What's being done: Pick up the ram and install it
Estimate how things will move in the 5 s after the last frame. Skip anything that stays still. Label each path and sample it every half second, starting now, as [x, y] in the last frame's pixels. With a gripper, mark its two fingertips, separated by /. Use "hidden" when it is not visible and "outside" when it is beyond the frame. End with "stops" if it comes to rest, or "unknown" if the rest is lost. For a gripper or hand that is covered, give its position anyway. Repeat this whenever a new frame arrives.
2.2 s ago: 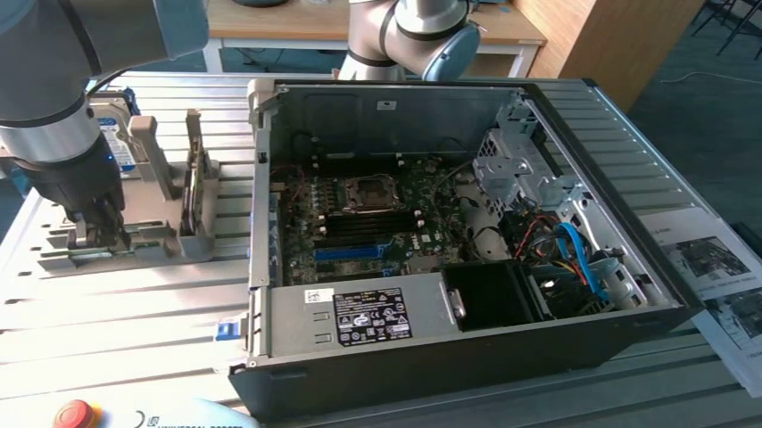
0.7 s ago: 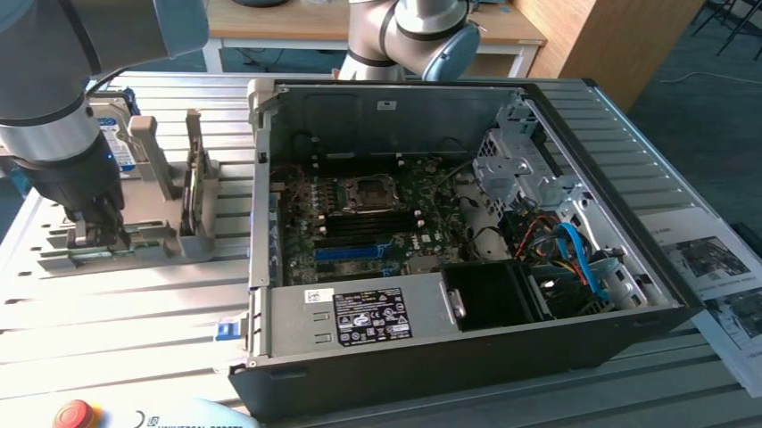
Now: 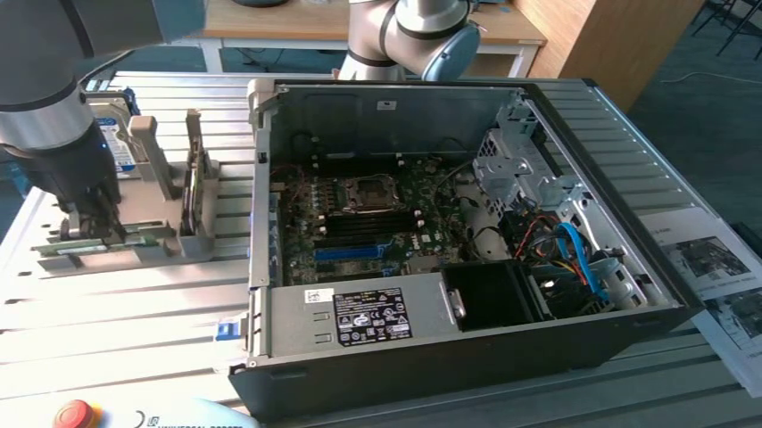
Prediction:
green RAM stick: [95, 244] [92, 239] [87, 232] [81, 224] [74, 215] [68, 207] [62, 198] [55, 188] [49, 178] [43, 168] [40, 164]
gripper: [118, 241]/[117, 242] [114, 235]/[114, 237] [110, 228]/[109, 230] [104, 220]/[104, 222] [98, 212]/[98, 213] [92, 203]/[92, 204] [86, 193]/[86, 194] [80, 184]/[80, 185] [74, 174]/[73, 175] [68, 165]/[67, 166] [65, 160]/[64, 161]

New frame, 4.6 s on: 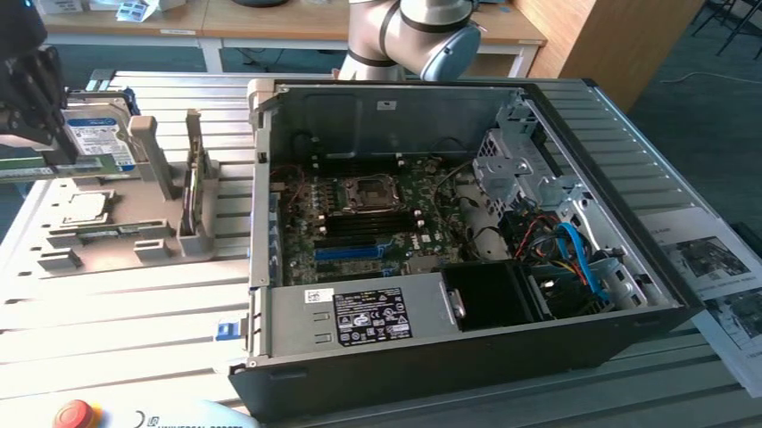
green RAM stick: [42, 166] [40, 163] [43, 163] [48, 162] [49, 158] [50, 154] [51, 150] [54, 147] [61, 146] [68, 145] [76, 144]
gripper: [66, 163]/[66, 164] [65, 160]/[64, 161] [66, 160]/[66, 161] [78, 160]/[77, 161] [87, 159]/[87, 160] [87, 159]/[87, 160] [82, 151]/[82, 152] [77, 141]/[76, 142] [76, 140]/[76, 141] [84, 140]/[84, 141] [100, 140]/[100, 141]

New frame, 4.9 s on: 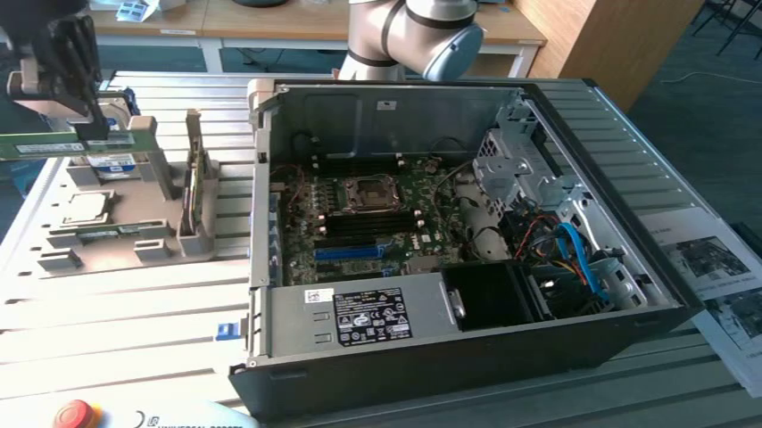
green RAM stick: [74, 144] [83, 144] [96, 144] [112, 144] [115, 143] [114, 141] [112, 136] [120, 134] [137, 134] [153, 133] [169, 133]
gripper: [97, 140]/[97, 141] [113, 140]/[113, 141] [129, 139]/[129, 140] [143, 139]/[143, 140] [145, 139]/[145, 140] [143, 135]/[143, 137] [141, 131]/[141, 132] [142, 130]/[142, 132] [153, 130]/[153, 131] [173, 130]/[173, 131] [194, 129]/[194, 131]

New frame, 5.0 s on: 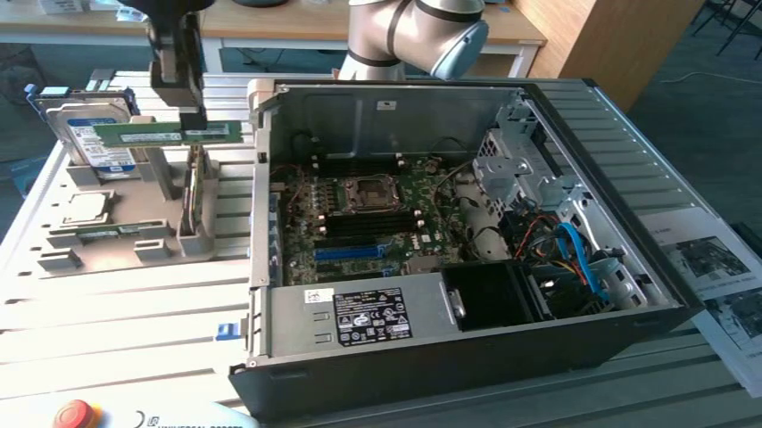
green RAM stick: [169, 133] [191, 133] [213, 133] [235, 132] [257, 132] [278, 132] [298, 132] [318, 132] [339, 132] [347, 132] [352, 132]
gripper: [194, 129]/[194, 131] [215, 129]/[215, 130] [237, 129]/[237, 130] [259, 128]/[259, 129] [281, 128]/[281, 129] [302, 127]/[302, 129] [323, 127]/[324, 128] [344, 127]/[345, 128] [363, 126]/[363, 127] [368, 126]/[368, 127] [372, 126]/[372, 127]

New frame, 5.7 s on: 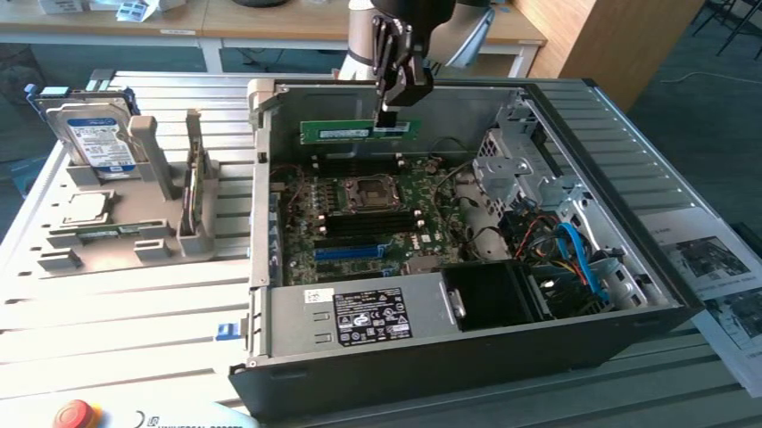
green RAM stick: [360, 132] [363, 132] [367, 131] [370, 131] [372, 131] [373, 131] [373, 132] [373, 135] [372, 139] stops
gripper: [381, 126]/[382, 127] [381, 126]/[382, 127] [381, 126]/[382, 127] [391, 125]/[391, 126] [394, 125]/[395, 126] [394, 125]/[395, 126] [394, 126]/[395, 127] [394, 130]/[394, 131] [393, 135]/[393, 136] stops

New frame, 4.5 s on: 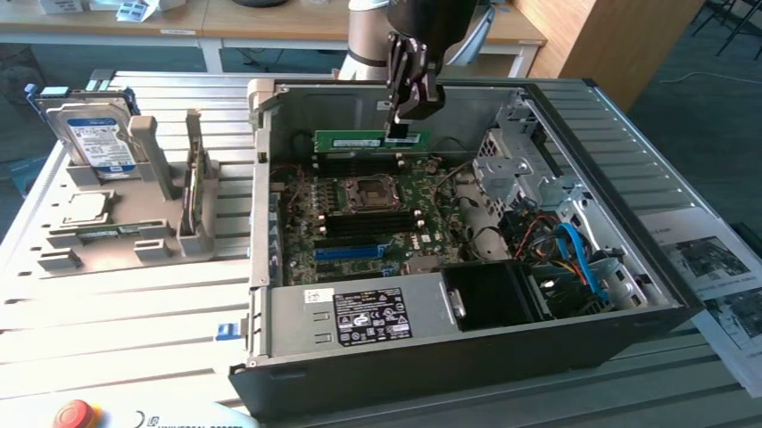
green RAM stick: [371, 141] [371, 141] [371, 141] [371, 144] [371, 149] [370, 155] [369, 160] [369, 165] [368, 170] [368, 174] [368, 178]
gripper: [393, 136]/[393, 137] [393, 137]/[393, 137] [393, 137]/[393, 137] [392, 139]/[393, 140] [392, 144]/[392, 145] [391, 150]/[391, 150] [390, 155]/[390, 156] [389, 160]/[389, 161] [388, 165]/[388, 166] [387, 169]/[388, 170] [387, 173]/[387, 174]

